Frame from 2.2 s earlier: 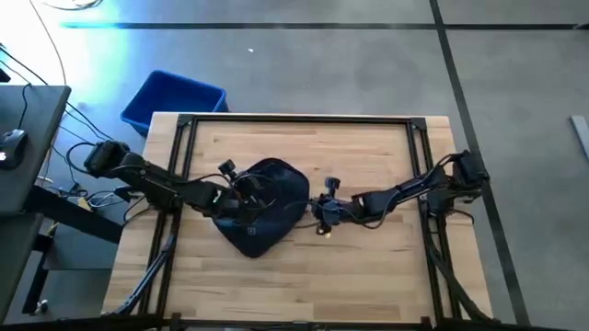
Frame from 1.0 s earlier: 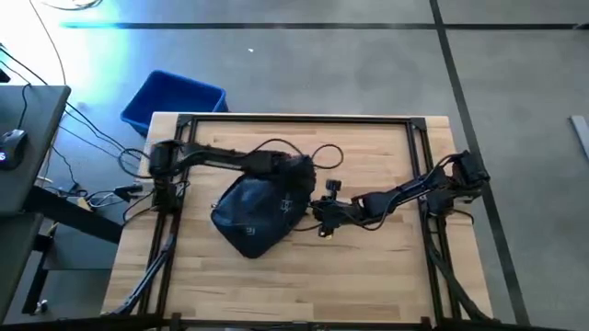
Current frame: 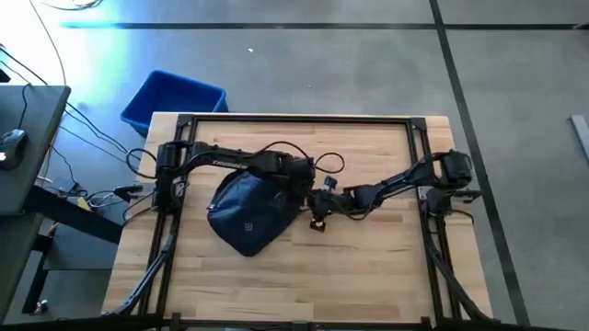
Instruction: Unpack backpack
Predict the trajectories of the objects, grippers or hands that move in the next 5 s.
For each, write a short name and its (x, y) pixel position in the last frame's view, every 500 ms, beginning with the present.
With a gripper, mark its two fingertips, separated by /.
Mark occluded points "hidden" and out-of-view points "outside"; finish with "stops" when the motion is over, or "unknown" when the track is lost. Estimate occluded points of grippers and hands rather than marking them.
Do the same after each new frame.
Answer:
dark blue backpack: (258, 205) (258, 205) (258, 205) (257, 205) (256, 205) (260, 201) (267, 196) (271, 188) (270, 198) (268, 208) (265, 212)
left gripper: (287, 201)/(284, 200) (287, 201)/(284, 200) (287, 202)/(284, 201) (286, 202)/(283, 201) (286, 202)/(283, 201) (288, 194)/(285, 193) (294, 182)/(292, 181) (287, 164)/(283, 164) (277, 197)/(276, 198) (267, 231)/(269, 232) (253, 251)/(256, 253)
right gripper: (295, 194)/(294, 201) (295, 195)/(294, 200) (296, 194)/(294, 200) (295, 195)/(294, 199) (293, 193)/(292, 197) (295, 195)/(294, 199) (299, 201)/(298, 205) (294, 215)/(294, 219) (295, 212)/(295, 216) (296, 209)/(296, 213) (297, 203)/(297, 207)

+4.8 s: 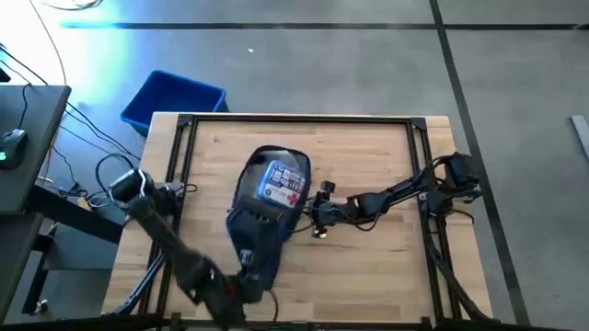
dark blue backpack: (268, 213) (261, 211) (261, 206) (264, 205) (261, 210) (255, 218) (250, 224) (251, 224) (253, 223) (255, 221) (264, 214)
blue first aid kit: (281, 185) (282, 187) (281, 196) (279, 203) (278, 204) (278, 204) (277, 204) (277, 204) (277, 204) (277, 204) (283, 204)
black ribbed case: (261, 210) hidden hidden hidden (252, 218) (251, 218) (249, 217) (249, 217) (248, 216) (248, 216) hidden
left gripper: (260, 251)/(264, 253) (241, 250)/(245, 254) (229, 223)/(232, 227) (223, 190)/(230, 202) (221, 219)/(227, 228) (215, 253)/(217, 257) (208, 261)/(210, 265) (216, 248)/(218, 252) (224, 236)/(226, 240) (231, 224)/(233, 229) (246, 220)/(248, 224)
right gripper: (296, 208)/(296, 211) (298, 196)/(297, 200) (298, 202)/(298, 206) (294, 218)/(294, 222) (291, 218)/(291, 222) (290, 213)/(290, 216) (290, 211)/(290, 214) (290, 211)/(290, 215) (291, 211)/(291, 215) (291, 211)/(291, 215) (296, 215)/(296, 219)

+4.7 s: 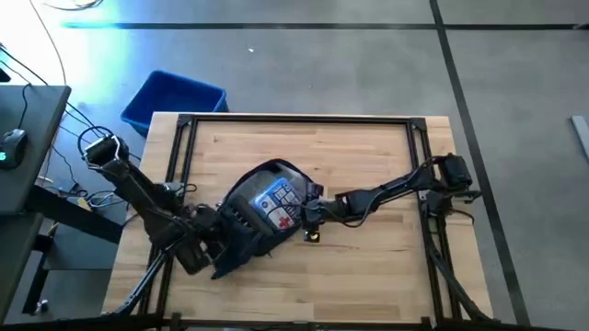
dark blue backpack: (257, 219) (268, 211) (266, 244) (269, 245) (271, 243) (269, 214) (267, 198) (268, 197) (268, 196) stops
blue first aid kit: (278, 204) (287, 203) (287, 216) (284, 213) (289, 211) (289, 199) (289, 192) stops
black ribbed case: (248, 216) hidden (263, 246) (271, 246) (275, 242) (265, 213) (259, 196) stops
left gripper: (232, 222)/(235, 226) (256, 218)/(258, 223) (207, 250)/(208, 256) (232, 247)/(231, 254) (265, 238)/(267, 243) (243, 210)/(244, 215) (232, 193)/(232, 198) (260, 195)/(262, 201) (271, 194)/(274, 200) stops
right gripper: (292, 211)/(292, 215) (300, 218)/(299, 221) (301, 220)/(300, 223) (302, 213)/(301, 217) (306, 202)/(305, 205) (299, 213)/(298, 217) (292, 215)/(293, 222) (308, 177)/(310, 194) (311, 175)/(316, 195) (307, 176)/(313, 196) (304, 176)/(310, 197)

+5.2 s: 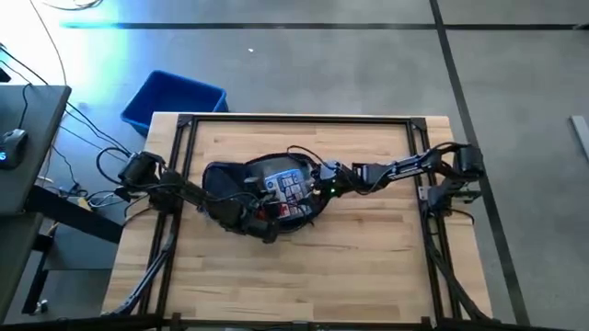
blue first aid kit: (288, 194) (290, 191) (290, 185) (314, 163) (350, 142) (352, 146) (356, 149) (363, 148) (366, 150) (364, 154) (362, 154)
right gripper: (303, 177)/(309, 198) (303, 179)/(307, 193) (304, 177)/(308, 186) (327, 163)/(330, 171) (357, 147)/(359, 156) (359, 145)/(362, 154) (359, 147)/(362, 156) (362, 146)/(366, 154) (363, 150)/(367, 158) (362, 157)/(366, 165) (361, 157)/(366, 164)

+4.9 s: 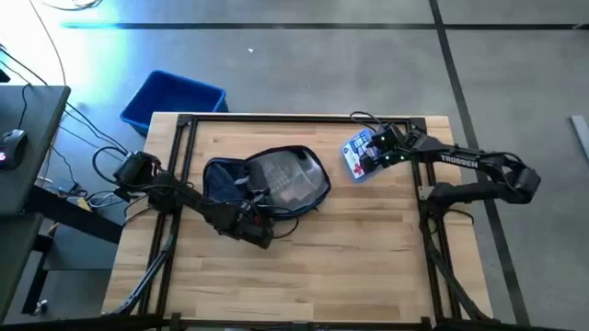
left gripper: (267, 188)/(270, 192) (267, 188)/(270, 192) (267, 188)/(270, 192) (267, 188)/(270, 192) (264, 188)/(267, 191) (249, 186)/(253, 190) (227, 191)/(230, 195) (227, 191)/(231, 195) (229, 189)/(232, 193) (231, 186)/(234, 190) (232, 184)/(235, 188)
right gripper: (361, 157)/(365, 165) (362, 156)/(366, 164) (362, 156)/(366, 164) (370, 149)/(375, 160) (357, 151)/(366, 167) (328, 169)/(338, 184) (302, 177)/(304, 191) (268, 193)/(270, 207) (259, 192)/(261, 207) (257, 186)/(259, 202) (256, 186)/(258, 202)

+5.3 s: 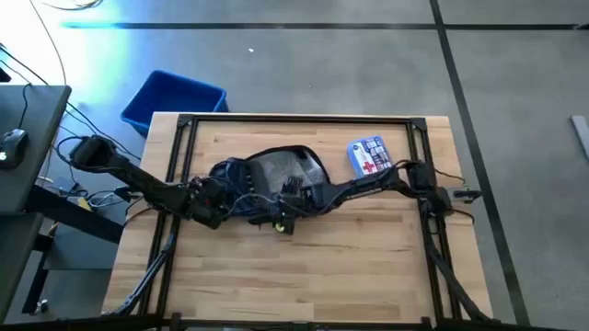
dark blue backpack: (268, 185) (271, 200) (272, 199) (273, 193) (276, 193) (277, 191) stops
black ribbed case: (257, 185) (259, 199) (258, 197) (257, 191) (260, 191) (264, 188) (268, 186) (273, 189) (277, 190) (282, 191) (324, 162)
left gripper: (232, 184)/(235, 188) (234, 184)/(237, 188) (235, 184)/(238, 188) (244, 182)/(246, 187) (250, 182)/(252, 186) (248, 181)/(250, 185) (246, 179)/(248, 184) (238, 182)/(242, 186) (224, 180)/(231, 190) (219, 182)/(227, 195) (219, 184)/(227, 196)
right gripper: (258, 195)/(260, 210) (260, 215)/(262, 227) (256, 210)/(265, 220) (253, 202)/(264, 211) (255, 201)/(265, 211) (258, 196)/(267, 207) (260, 191)/(269, 203) (267, 193)/(275, 202) (271, 192)/(280, 201) (275, 191)/(286, 195) (314, 162)/(327, 160)

